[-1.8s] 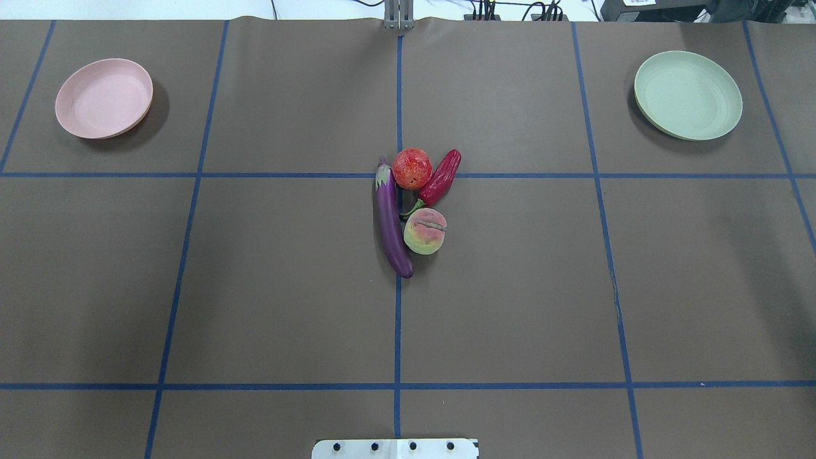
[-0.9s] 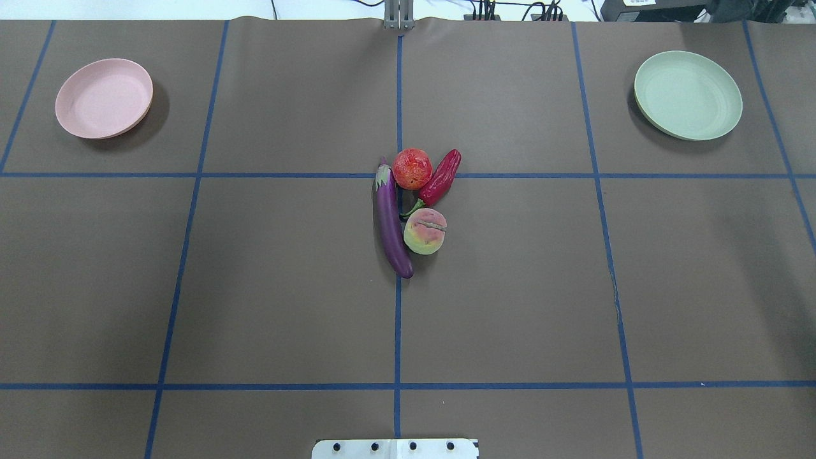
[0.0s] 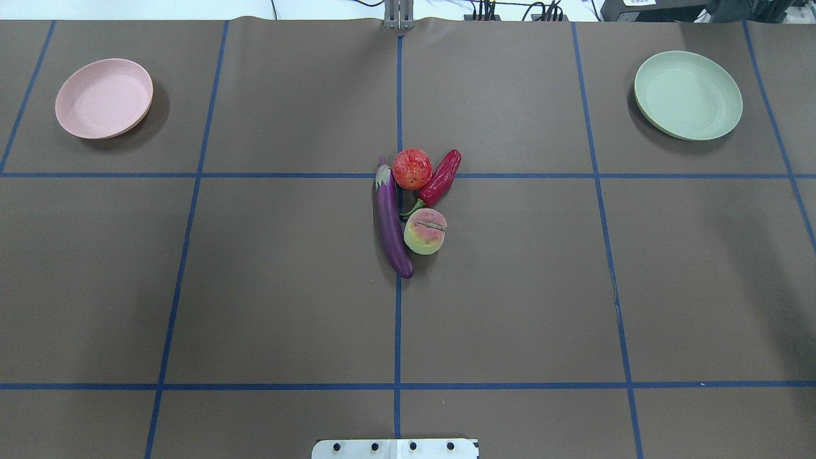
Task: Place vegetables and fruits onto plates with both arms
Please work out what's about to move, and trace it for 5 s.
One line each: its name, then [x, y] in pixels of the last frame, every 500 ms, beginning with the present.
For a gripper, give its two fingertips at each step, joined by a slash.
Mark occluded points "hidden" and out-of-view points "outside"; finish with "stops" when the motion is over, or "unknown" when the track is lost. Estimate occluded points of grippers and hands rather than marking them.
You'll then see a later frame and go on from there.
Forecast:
purple eggplant: [391, 221] [391, 221] [391, 221] [391, 221] [391, 221] [391, 221] [391, 221] [390, 221] [389, 221] [388, 222] [352, 177]
robot's left gripper: outside [63, 158]/[109, 162] [194, 169]/[240, 174] [282, 180]/[328, 184] [329, 185]/[373, 186] [345, 195]/[389, 194] [355, 205]/[399, 203] [361, 209]/[403, 207] [368, 216]/[401, 215] [378, 218]/[396, 218] [365, 183]/[382, 181]

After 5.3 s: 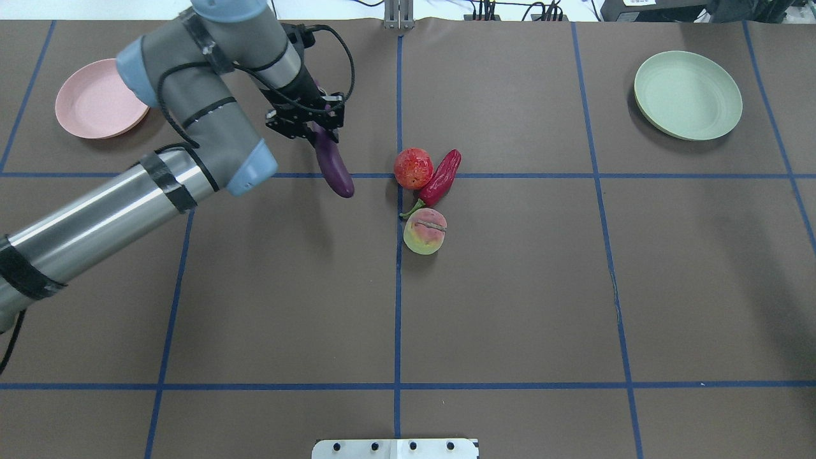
purple eggplant: [325, 142] [205, 93] [157, 88] [118, 87] [79, 87] [81, 87] stops
robot's left gripper: [316, 144]/[334, 141] [196, 92]/[213, 91] [102, 78]/[120, 79] [72, 84]/[91, 87] [65, 79]/[95, 81] [78, 60]/[125, 59] [121, 67]/[166, 59] [152, 80]/[196, 68] [165, 90]/[209, 78] stops
robot's right gripper: outside outside [813, 195]/outside [808, 197]/outside [779, 189]/[813, 183] [693, 165]/[733, 168] [517, 176]/[563, 191] [423, 195]/[466, 218] [415, 197]/[455, 223] [416, 208]/[456, 233] [414, 218]/[453, 243]

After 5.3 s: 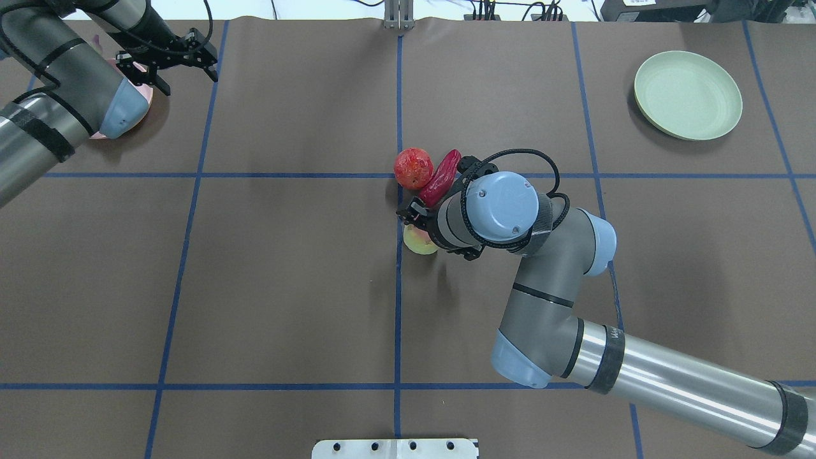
yellow-pink peach: [425, 231] [425, 231] [444, 214] [480, 183] [560, 132] [676, 90] [735, 92] [738, 97] [722, 78] stops
robot's left gripper: [171, 92]/[215, 81] [172, 93]/[215, 80] [173, 92]/[216, 80] [186, 97]/[230, 84] [241, 120]/[284, 106] [294, 136]/[336, 122] [354, 136]/[397, 122] [400, 134]/[445, 130] [415, 128]/[452, 141] [427, 137]/[461, 153] [432, 151]/[465, 167]
robot's right gripper: [411, 221]/[450, 246] [409, 221]/[445, 244] [411, 217]/[442, 239] [450, 176]/[482, 200] [545, 122]/[577, 142] [662, 79]/[700, 92] [719, 91]/[758, 102] [725, 106]/[773, 116] stops

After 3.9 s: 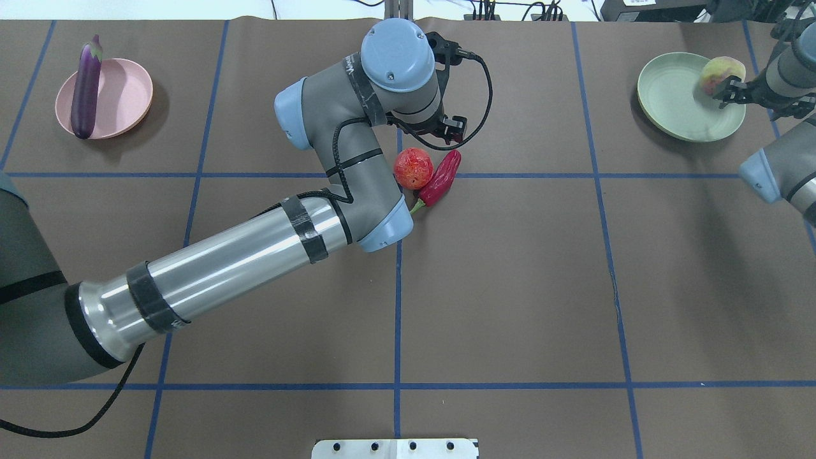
red chili pepper: [437, 181] [437, 181] [437, 181] [438, 180] [443, 171] [449, 162] [447, 148] [388, 98] [262, 87] [154, 81] [126, 93]
robot's left gripper: [410, 129]/[449, 138] [425, 132]/[461, 147] [432, 148]/[465, 164] [431, 155]/[463, 170] [434, 163]/[462, 177] [445, 167]/[458, 174] [455, 128]/[470, 134] [393, 87]/[408, 91] [277, 68]/[292, 71] [146, 77]/[162, 78] [96, 85]/[113, 85]
robot's right gripper: [724, 105]/[772, 115] [725, 104]/[772, 115] [723, 103]/[771, 114] [721, 104]/[768, 115] [707, 100]/[753, 113] [689, 93]/[732, 110] [656, 94]/[697, 114] [568, 112]/[606, 137] [498, 137]/[536, 162] [476, 149]/[515, 174] [470, 148]/[509, 173]

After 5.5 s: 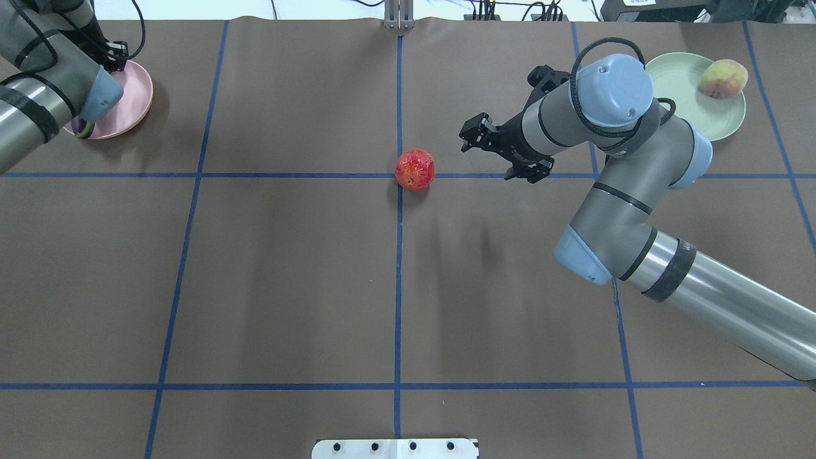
red pomegranate: [414, 170] [414, 170] [414, 170] [414, 170] [414, 170] [414, 170] [414, 170] [414, 170] [414, 170] [416, 166] [436, 147]
robot's left gripper: [88, 81]/[108, 81] [63, 62]/[115, 62] [82, 53]/[133, 51] [90, 49]/[141, 46] [94, 51]/[144, 48] [95, 52]/[145, 48] [97, 52]/[147, 47] [102, 51]/[152, 46] [103, 57]/[153, 51] [105, 57]/[154, 52] [116, 60]/[166, 54]
robot's right gripper: [465, 149]/[505, 174] [459, 149]/[498, 173] [441, 151]/[479, 175] [410, 149]/[447, 175] [402, 153]/[439, 179] [402, 157]/[439, 183] [400, 158]/[436, 184] [399, 158]/[435, 184] [399, 158]/[435, 184] [401, 160]/[431, 181] [418, 138]/[448, 160]

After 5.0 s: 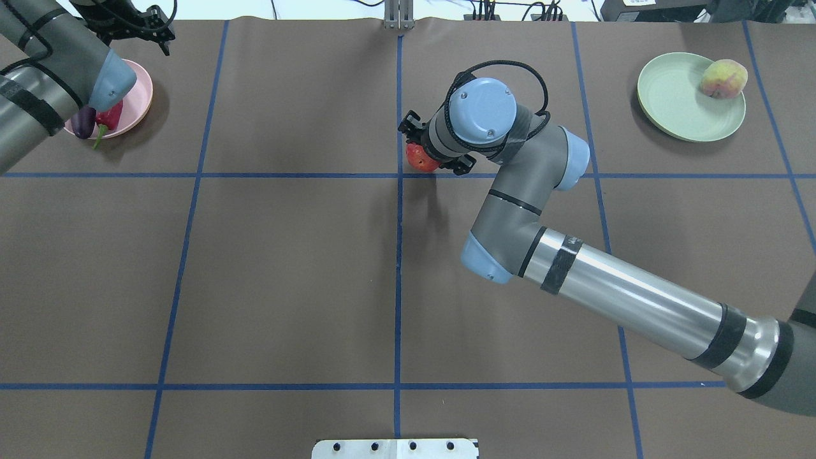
red pomegranate: [426, 152] [531, 102] [616, 91] [694, 85] [695, 104] stops
robot's left gripper: [115, 60]/[164, 53] [135, 69]/[183, 62] [145, 73]/[193, 64] [146, 73]/[193, 64] [145, 73]/[193, 64] [138, 74]/[187, 66] [94, 85]/[146, 81] [5, 100]/[59, 101] outside outside outside
robot's right gripper: [414, 142]/[443, 164] [514, 92]/[545, 112] [629, 65]/[661, 83] [678, 76]/[710, 93] [676, 79]/[716, 100] [695, 64]/[738, 84] [746, 75]/[791, 90] outside outside outside outside

